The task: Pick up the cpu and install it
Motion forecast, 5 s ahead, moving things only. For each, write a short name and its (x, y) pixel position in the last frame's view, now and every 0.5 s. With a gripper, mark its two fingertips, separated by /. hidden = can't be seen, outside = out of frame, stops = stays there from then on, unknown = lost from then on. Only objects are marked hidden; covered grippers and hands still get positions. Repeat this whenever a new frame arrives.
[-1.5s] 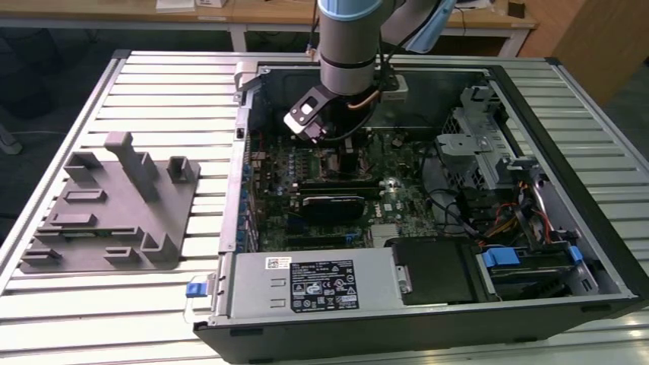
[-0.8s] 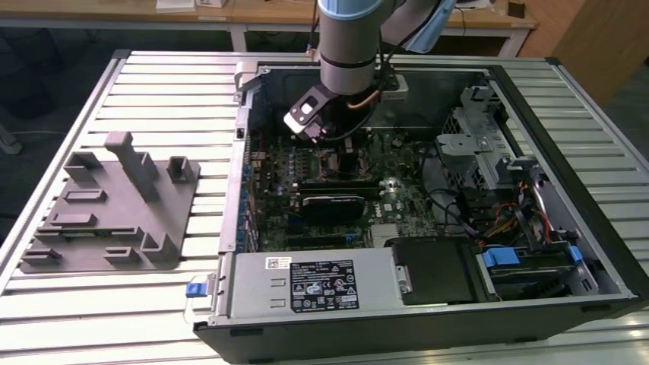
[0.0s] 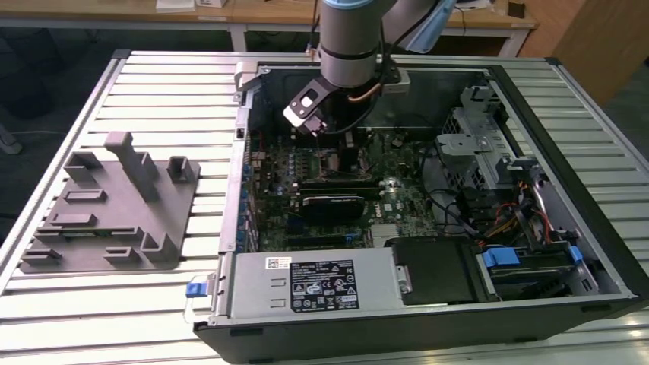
gripper: (343, 172)/(341, 151) (344, 168)/(341, 147) (344, 168)/(341, 147) (344, 167)/(341, 147) (343, 165)/(342, 151) stops

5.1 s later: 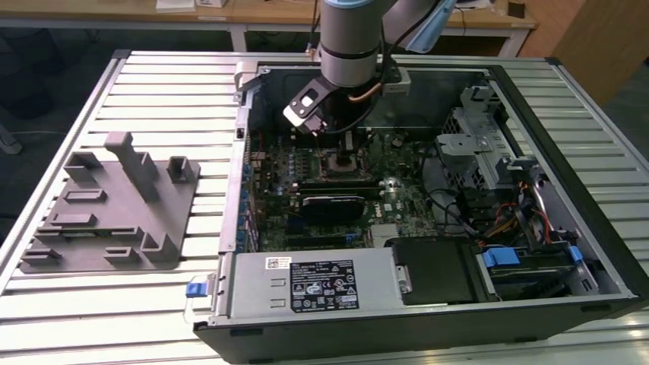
gripper: (342, 162)/(342, 162) (342, 163)/(342, 163) (342, 163)/(342, 163) (342, 164)/(342, 164) (342, 164)/(342, 164) (342, 164)/(342, 164) (342, 164)/(342, 163) (342, 162)/(342, 162) (343, 158)/(343, 158) (343, 153)/(343, 153) (344, 147)/(344, 147)

